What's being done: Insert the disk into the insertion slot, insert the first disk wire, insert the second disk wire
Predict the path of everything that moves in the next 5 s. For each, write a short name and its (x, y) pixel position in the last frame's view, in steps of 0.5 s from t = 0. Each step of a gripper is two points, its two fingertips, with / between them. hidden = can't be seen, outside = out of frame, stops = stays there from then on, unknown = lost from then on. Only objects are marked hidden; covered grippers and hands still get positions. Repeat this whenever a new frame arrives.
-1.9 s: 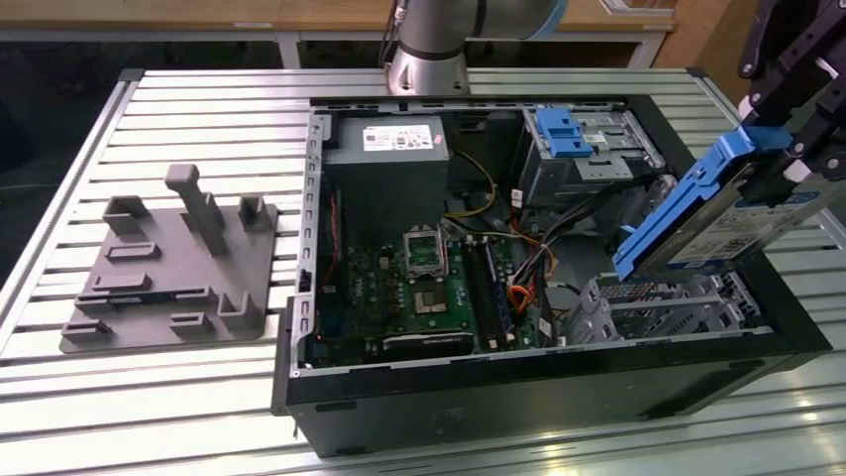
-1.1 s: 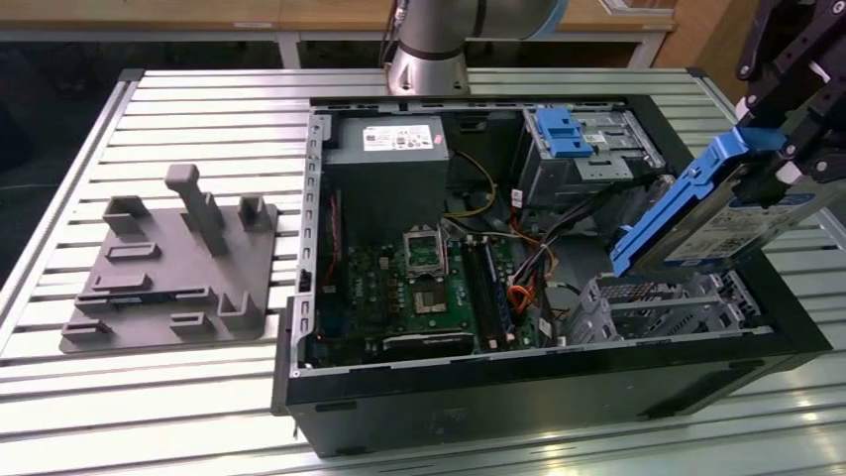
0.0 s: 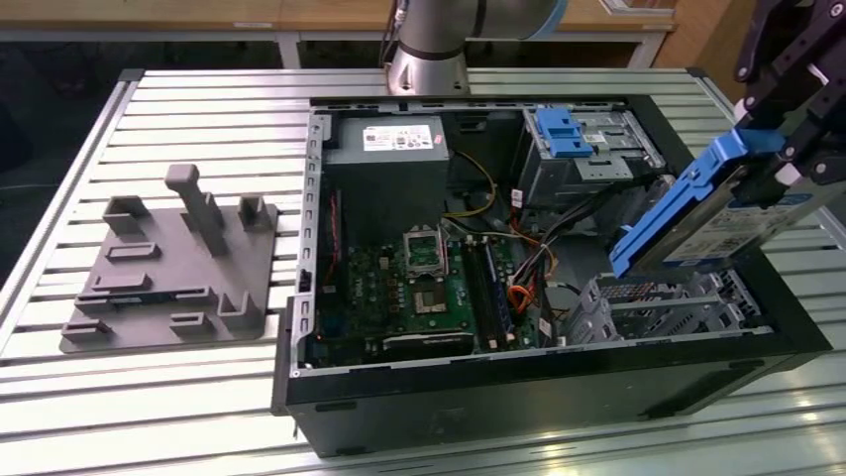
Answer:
gripper: (727, 158)/(747, 189) (726, 159)/(747, 190) (727, 159)/(748, 190) (731, 160)/(752, 191) (727, 159)/(747, 190) (723, 163)/(743, 193) (720, 167)/(740, 197) (717, 170)/(737, 200) stops

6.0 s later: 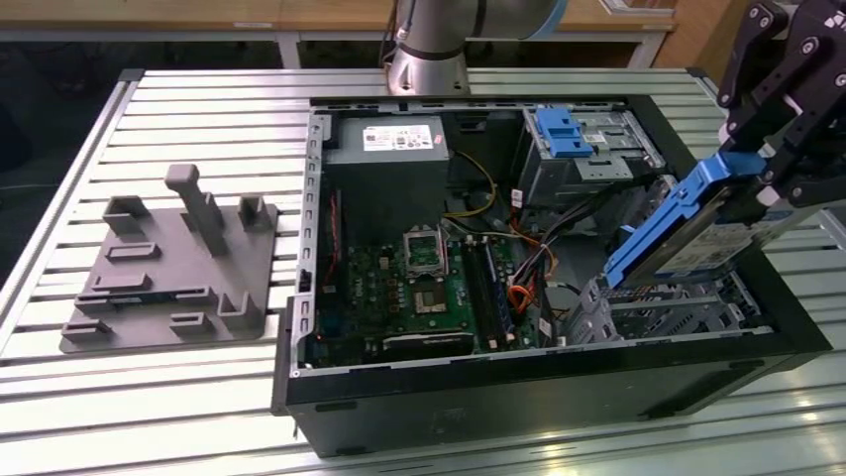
hard disk in blue caddy: (720, 221) (720, 223) (719, 225) (717, 227) (715, 229) (714, 230) (713, 231) stops
gripper: (713, 178)/(732, 208) (712, 180)/(732, 211) (711, 183)/(730, 213) (709, 185)/(728, 216) (708, 187)/(727, 218) (707, 189)/(725, 219) (705, 191)/(724, 221) (703, 194)/(722, 224) stops

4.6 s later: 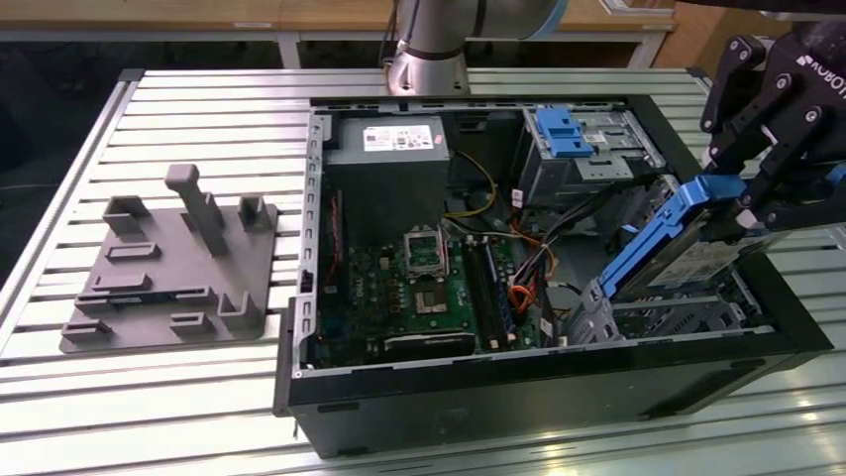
hard disk in blue caddy: (707, 235) (708, 234) (709, 235) (710, 235) (708, 238) (706, 240) (703, 245) (698, 251) (691, 260) (674, 277) (658, 294)
gripper: (699, 200)/(717, 230) (699, 197)/(717, 227) (698, 195)/(716, 225) (701, 197)/(719, 227) (701, 200)/(718, 230) (698, 203)/(715, 233) (695, 208)/(711, 238) (691, 215)/(707, 245) (686, 222)/(702, 252) (681, 230)/(696, 259) (676, 231)/(696, 270)

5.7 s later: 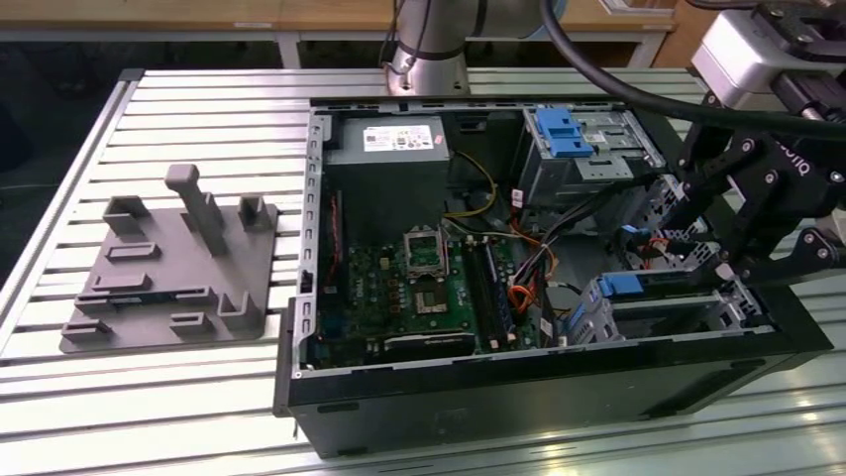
gripper: (673, 227)/(699, 278) (673, 227)/(699, 278) (673, 227)/(699, 278) (673, 227)/(699, 278) (673, 226)/(697, 275) (668, 218)/(692, 265) (666, 217)/(690, 262) (668, 223)/(696, 265) (672, 219)/(701, 259) (692, 216)/(722, 254) (702, 217)/(734, 255)

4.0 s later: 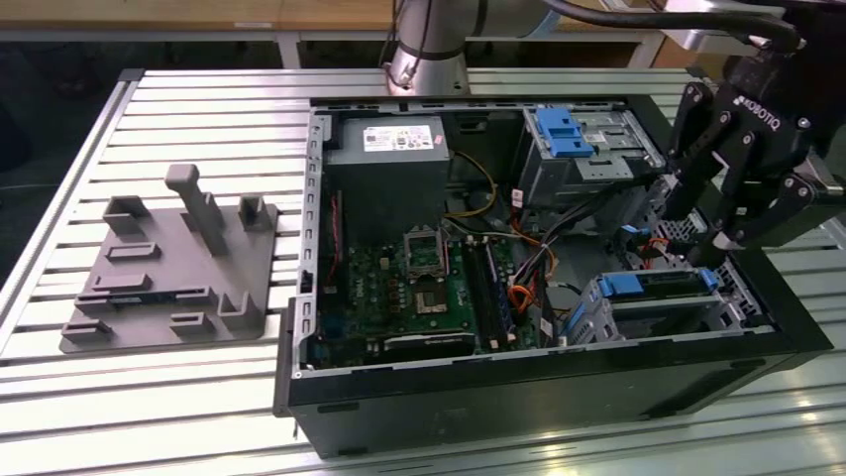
gripper: (672, 219)/(701, 259) (692, 216)/(722, 254) (702, 217)/(734, 255) (702, 215)/(735, 250) (695, 207)/(727, 238) (692, 211)/(723, 242) (688, 215)/(714, 246) (693, 222)/(714, 246) stops

